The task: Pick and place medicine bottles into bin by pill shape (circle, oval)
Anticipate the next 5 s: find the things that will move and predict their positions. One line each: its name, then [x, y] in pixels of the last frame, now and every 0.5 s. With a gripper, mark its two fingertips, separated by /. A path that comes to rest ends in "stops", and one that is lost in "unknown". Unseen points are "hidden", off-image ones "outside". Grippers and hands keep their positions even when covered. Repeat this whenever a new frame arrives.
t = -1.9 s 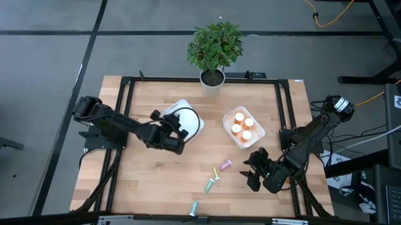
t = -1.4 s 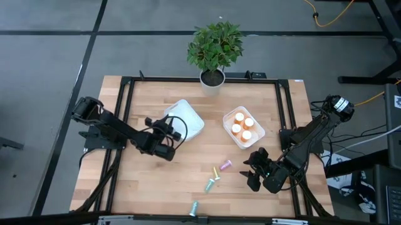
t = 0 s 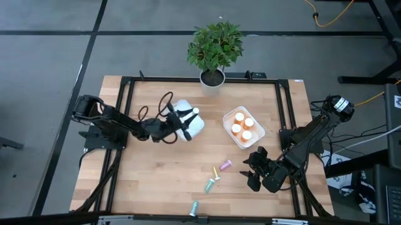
pale pill bottle with white cap: [194, 112] [179, 116] [179, 120] [180, 123] [180, 128] stops
robot's left gripper: [195, 110]/[197, 113] [180, 115]/[181, 117] [180, 119]/[181, 121] [180, 122]/[182, 125] [181, 127]/[182, 129] [180, 127]/[182, 130] [180, 127]/[182, 130] [179, 127]/[182, 131] [180, 125]/[183, 130] [191, 141]/[192, 148] [209, 157]/[209, 164]

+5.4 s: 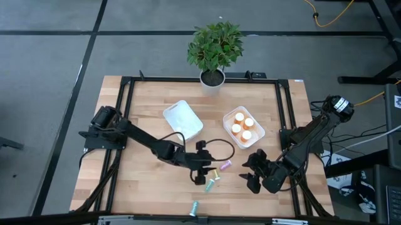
purple pill bottle: [226, 165] [226, 165] [226, 165] [226, 165] hidden hidden hidden hidden [203, 147] stops
robot's left gripper: [216, 161]/[216, 168] [210, 165]/[210, 171] [191, 155]/[191, 161] [186, 152]/[186, 158] [186, 151]/[187, 158] [185, 151]/[187, 157] [171, 136]/[174, 142] stops
robot's right gripper: [240, 176]/[243, 166] [236, 178]/[239, 169] [230, 171]/[236, 164] [221, 168]/[227, 162] [207, 151]/[213, 145] [213, 163]/[218, 155] [219, 170]/[225, 163] [204, 154]/[211, 147] [205, 161]/[211, 154] [206, 153]/[212, 145] [202, 163]/[205, 155]

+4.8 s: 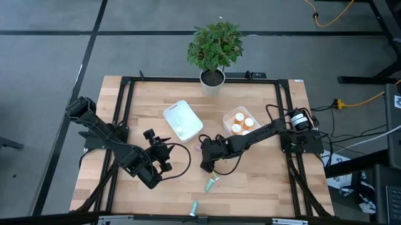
robot's left gripper: [171, 139]/[174, 144] [173, 142]/[176, 148] [196, 151]/[196, 157] [202, 142]/[201, 148] [210, 142]/[209, 149] [207, 147]/[204, 155] [207, 148]/[204, 156] [206, 150]/[204, 158] [206, 149]/[203, 157] [202, 151]/[198, 158] [202, 150]/[197, 157]
robot's right gripper: [203, 158]/[208, 150] [207, 171]/[211, 162] [225, 172]/[230, 162] [234, 179]/[238, 167] [241, 172]/[245, 162] [244, 174]/[249, 164] stops

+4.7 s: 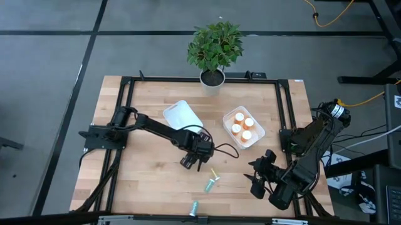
robot's left gripper: [202, 150]/[198, 157] [202, 150]/[197, 156] [202, 151]/[199, 155] [208, 149]/[205, 154] [211, 145]/[209, 151] [212, 149]/[209, 155] [216, 148]/[211, 156] [215, 150]/[210, 157] [213, 149]/[210, 155] [218, 147]/[217, 150] [194, 116]/[193, 120]

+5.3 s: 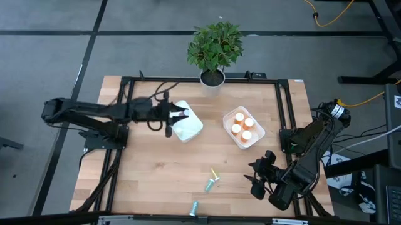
purple pill bottle: [184, 113] [169, 112] [167, 114] [170, 115] [171, 116] [172, 117] [173, 118] [175, 120] [175, 121] [175, 123] [175, 125]
robot's left gripper: [188, 111]/[189, 115] [173, 110]/[174, 113] [168, 111]/[170, 113] [173, 113]/[175, 116] [172, 114]/[175, 116] [172, 113]/[175, 115] [176, 115]/[178, 117] [176, 118]/[178, 121] [176, 119]/[178, 121] [176, 121]/[179, 124] [176, 120]/[179, 124]

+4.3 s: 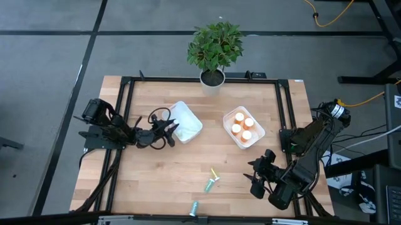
robot's left gripper: [177, 121]/[179, 124] [176, 120]/[179, 124] [177, 119]/[180, 123] [199, 153]/[199, 159] [196, 188]/[194, 195] [196, 207]/[192, 212] [199, 203]/[195, 207] [198, 204]/[193, 207] [196, 205]/[191, 208] [193, 204]/[188, 207] [192, 209]/[188, 212]

